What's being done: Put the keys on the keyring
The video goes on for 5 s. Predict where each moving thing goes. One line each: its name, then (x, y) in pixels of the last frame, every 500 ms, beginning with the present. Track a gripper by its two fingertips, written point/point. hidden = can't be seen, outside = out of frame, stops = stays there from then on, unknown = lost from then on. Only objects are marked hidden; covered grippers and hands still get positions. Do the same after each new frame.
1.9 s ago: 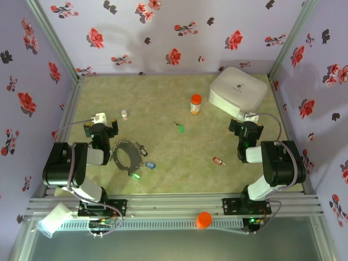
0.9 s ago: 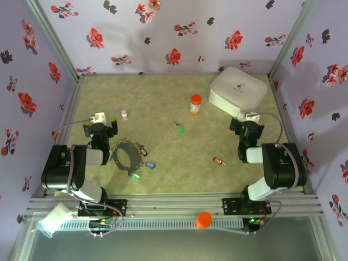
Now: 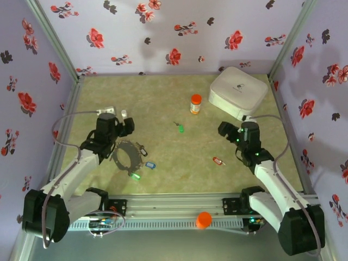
large metal keyring with tagged keys: (127, 156) (127, 156) (127, 156) (132, 156) (143, 156) (153, 154) stops
robot's left gripper: (111, 124)/(129, 120) (129, 152)/(144, 150) (134, 154)/(144, 154) (140, 154)/(142, 154) (154, 151)/(154, 151) (167, 149)/(169, 149) (160, 137)/(167, 138) (162, 163)/(169, 166) (162, 165)/(167, 168) stops
robot's right gripper: (223, 125)/(237, 131) (201, 139)/(214, 143) (200, 137)/(213, 141) (201, 135)/(214, 139) (203, 134)/(217, 138) (203, 135)/(217, 139) (196, 142)/(210, 144) (193, 141)/(207, 143) stops

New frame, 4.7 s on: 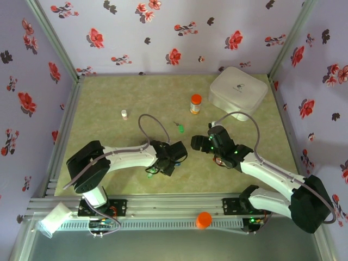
large metal keyring with tagged keys: (155, 154) (155, 154) (154, 153) (150, 155) (145, 162) (155, 163) (158, 164) (161, 165) (162, 165) (162, 165) (162, 162)
robot's left gripper: (163, 166)/(166, 168) (163, 167)/(165, 168) (164, 164)/(164, 164) (161, 158)/(161, 158) (152, 157)/(152, 157) (162, 160)/(162, 160) (167, 162)/(167, 162) (167, 164)/(167, 164) (168, 164)/(168, 164) (168, 164)/(168, 164) (167, 158)/(167, 158)
robot's right gripper: (195, 140)/(209, 142) (195, 140)/(209, 142) (195, 140)/(209, 141) (197, 137)/(211, 137) (192, 138)/(203, 132) (177, 156)/(179, 145) (173, 165)/(173, 159) (172, 166)/(171, 162) (171, 164)/(171, 164) (170, 164)/(170, 164) (185, 145)/(193, 139)

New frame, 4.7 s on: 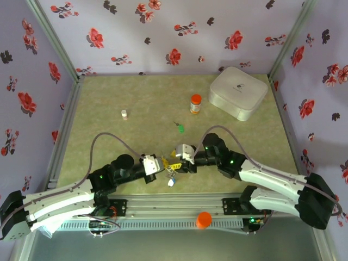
large metal keyring with tagged keys: (162, 164) (162, 160) (162, 156) stops
robot's left gripper: (168, 163)/(168, 163) (167, 154)/(167, 154) stops
robot's right gripper: (171, 165)/(171, 157) (202, 147)/(210, 146) (219, 155)/(229, 158) (219, 160)/(227, 162) (221, 161)/(224, 162) (208, 157)/(210, 157) (202, 157)/(204, 157) (208, 157)/(216, 157) (217, 159)/(224, 159) (221, 162)/(224, 162) (211, 158)/(211, 158)

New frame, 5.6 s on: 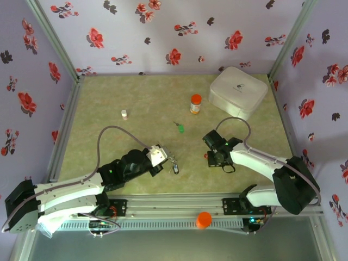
key with red tag: (210, 158) (210, 158) (210, 158) (210, 158) (210, 157) (210, 156) (207, 154) (205, 153) (205, 152) (203, 150) (197, 146)
robot's right gripper: (216, 161)/(217, 161) (213, 154)/(219, 155) (213, 159)/(218, 162) (213, 159)/(213, 159) (214, 157)/(219, 159) (213, 158)/(215, 159) (211, 154)/(211, 154) (210, 154)/(212, 155) (209, 154)/(211, 154) (209, 152)/(210, 152) (206, 141)/(206, 141)

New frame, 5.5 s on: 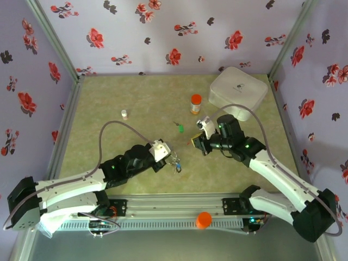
key with red tag: (191, 142) (186, 151) (182, 159) (181, 158) (180, 157) (180, 156) (179, 155) (181, 154) (181, 154) (178, 154) (177, 153)
robot's left gripper: (171, 149)/(171, 149) (174, 153)/(174, 153) (177, 155)/(177, 155) (177, 155)/(177, 155) (177, 155)/(177, 155) (176, 155)/(176, 155) (175, 154)/(175, 154) (172, 152)/(172, 152) (174, 151)/(174, 151) stops
robot's right gripper: (192, 140)/(192, 140) (186, 154)/(186, 154) (182, 159)/(183, 158) (182, 156)/(182, 156) (181, 154)/(181, 154) (181, 154)/(181, 153) (181, 153)/(181, 153) (185, 151)/(185, 151) (181, 152)/(181, 152) (182, 149)/(183, 149) (181, 147)/(181, 147)

